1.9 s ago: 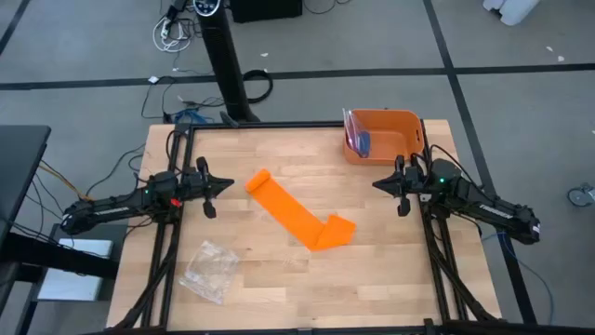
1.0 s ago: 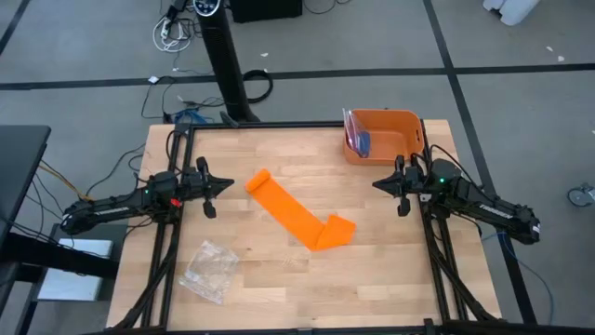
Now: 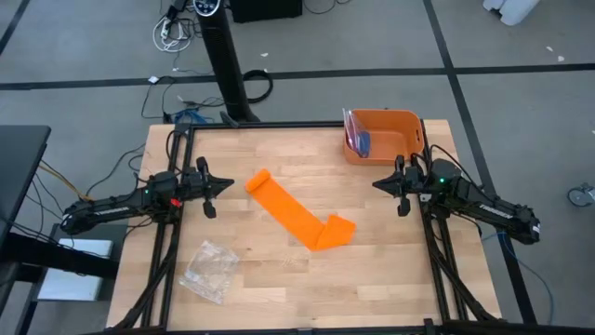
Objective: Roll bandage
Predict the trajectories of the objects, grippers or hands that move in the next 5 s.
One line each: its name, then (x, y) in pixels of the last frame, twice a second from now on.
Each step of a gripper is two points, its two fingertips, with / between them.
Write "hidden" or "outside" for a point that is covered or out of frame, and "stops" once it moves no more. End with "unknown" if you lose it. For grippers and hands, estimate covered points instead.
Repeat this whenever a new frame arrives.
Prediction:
robot's right gripper: (372, 184)/(372, 184) (372, 184)/(372, 184) (372, 182)/(372, 181) (377, 179)/(377, 178) (364, 191)/(364, 190) (347, 205)/(347, 201) (334, 218)/(335, 213) (334, 220)/(335, 216) (334, 222)/(334, 222) (328, 244)/(328, 243) (341, 267)/(341, 267)

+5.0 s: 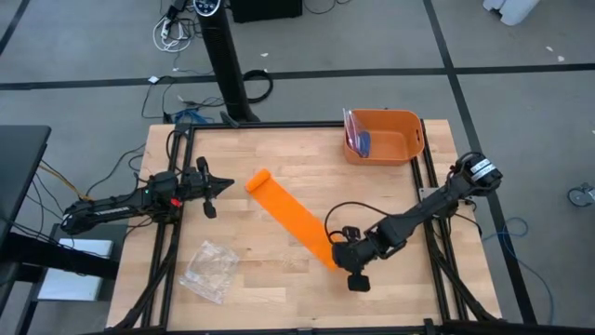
robot's left gripper: (234, 182)/(234, 183) (234, 182)/(234, 183) (234, 182)/(234, 183) (234, 182)/(234, 182) (234, 181)/(234, 182) (234, 180)/(234, 181) (232, 177)/(232, 178) (237, 186)/(237, 190) (237, 187)/(238, 192) (241, 185)/(243, 191) (245, 182)/(248, 190)
robot's right gripper: (341, 267)/(341, 267) (350, 285)/(350, 277) (347, 276)/(347, 270) (348, 281)/(348, 281) (351, 286)/(351, 284) (351, 297)/(350, 289) (346, 302)/(344, 293) (328, 278)/(326, 270) (315, 238)/(313, 230) (313, 229)/(311, 221) (313, 229)/(311, 221)

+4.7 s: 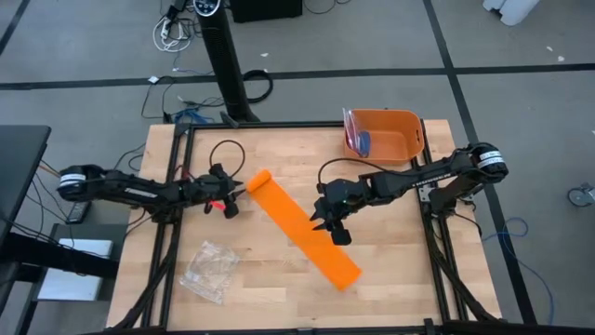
orange bandage: (305, 231) (305, 231) (306, 231) (307, 230) (309, 230) (308, 229) (306, 227) (304, 222) (300, 206) (305, 180) (304, 170)
robot's left gripper: (243, 184)/(246, 191) (248, 182)/(251, 189) (253, 182)/(253, 183) (261, 171)/(261, 172) (274, 169)/(274, 170) (274, 170)/(274, 171) (269, 168)/(270, 169) (271, 181)/(271, 182) (279, 199)/(279, 200) (282, 211)/(282, 212) (278, 214)/(278, 215)
robot's right gripper: (313, 229)/(311, 221) (313, 229)/(311, 221) (313, 230)/(311, 222) (340, 256)/(338, 250) (352, 282)/(348, 276) (349, 278)/(349, 277) (348, 273)/(348, 273) (336, 236)/(336, 236) (321, 185)/(321, 185) (324, 142)/(324, 142) (323, 125)/(323, 125)

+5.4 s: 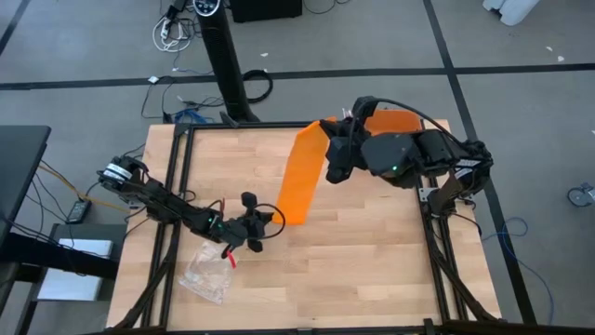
orange bandage: (301, 169) (302, 171) (289, 187) (277, 202) (280, 215) (279, 240) (282, 230) (284, 221) (289, 219) (290, 216) (289, 213)
robot's left gripper: (275, 214)/(275, 215) (276, 228)/(277, 228) (265, 252)/(265, 253) (252, 250)/(252, 251) (252, 251)/(253, 252) (259, 239)/(259, 240) (259, 220)/(260, 220) (261, 210)/(262, 211) (265, 201)/(266, 202) stops
robot's right gripper: (321, 121)/(321, 121) (322, 106)/(322, 106) (312, 110)/(312, 110) (300, 136)/(300, 135) (298, 163)/(298, 160) (305, 172)/(305, 160) (315, 211)/(314, 198) (312, 227)/(311, 213) (311, 243)/(308, 229) (321, 238)/(319, 223) (310, 241)/(308, 227)

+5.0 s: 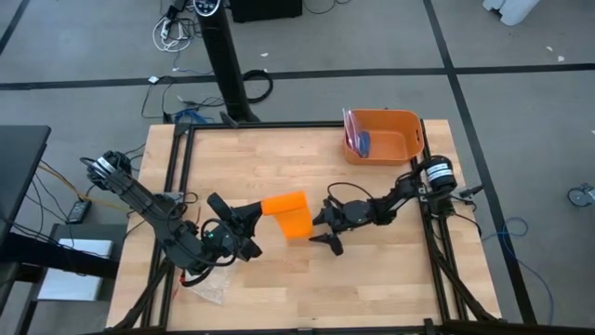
orange bandage: (289, 213) (292, 219) (295, 225) (291, 219) (287, 208) (290, 199) (293, 195) (296, 199) (302, 203) (305, 197) (309, 202)
robot's left gripper: (265, 201)/(266, 202) (265, 201)/(266, 202) (266, 192)/(267, 192) (255, 179)/(255, 179) (258, 188)/(259, 188) (274, 203)/(274, 204) (285, 218)/(285, 218) (285, 210)/(286, 211) (291, 214)/(291, 215) (297, 233)/(297, 234) (295, 247)/(295, 248)
robot's right gripper: (310, 241)/(308, 227) (305, 244)/(305, 243) (315, 274)/(314, 274) (311, 271)/(311, 271) (297, 232)/(297, 232) (291, 188)/(291, 188) (289, 169)/(289, 169) (292, 186)/(292, 186) (298, 190)/(298, 190) (292, 157)/(292, 157) (298, 146)/(298, 146)

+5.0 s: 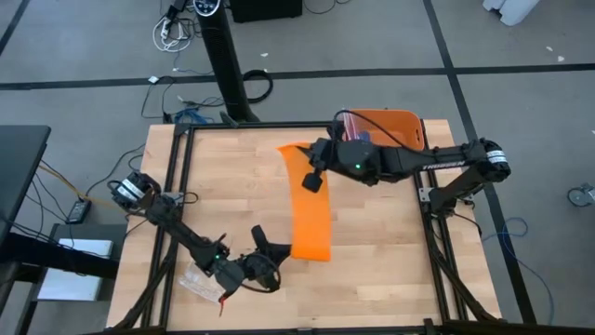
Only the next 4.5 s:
orange bandage: (309, 202) (310, 222) (312, 241) (313, 255) (309, 248) (306, 240) (303, 232) (301, 228) (305, 226) (302, 215)
robot's left gripper: (295, 247)/(295, 248) (292, 251)/(293, 252) (290, 254)/(291, 255) (285, 247)/(285, 248) (278, 239)/(278, 240) (278, 233)/(278, 234) (277, 227)/(278, 229) (277, 226)/(277, 227) (273, 216)/(274, 217) (261, 181)/(262, 182)
robot's right gripper: (298, 146)/(298, 146) (302, 167)/(305, 161) (314, 179)/(318, 165) (330, 217)/(331, 203) (339, 245)/(336, 226) (336, 256)/(331, 236) (319, 257)/(318, 239) (312, 244)/(312, 239) (315, 253)/(315, 252) (324, 270)/(324, 270)

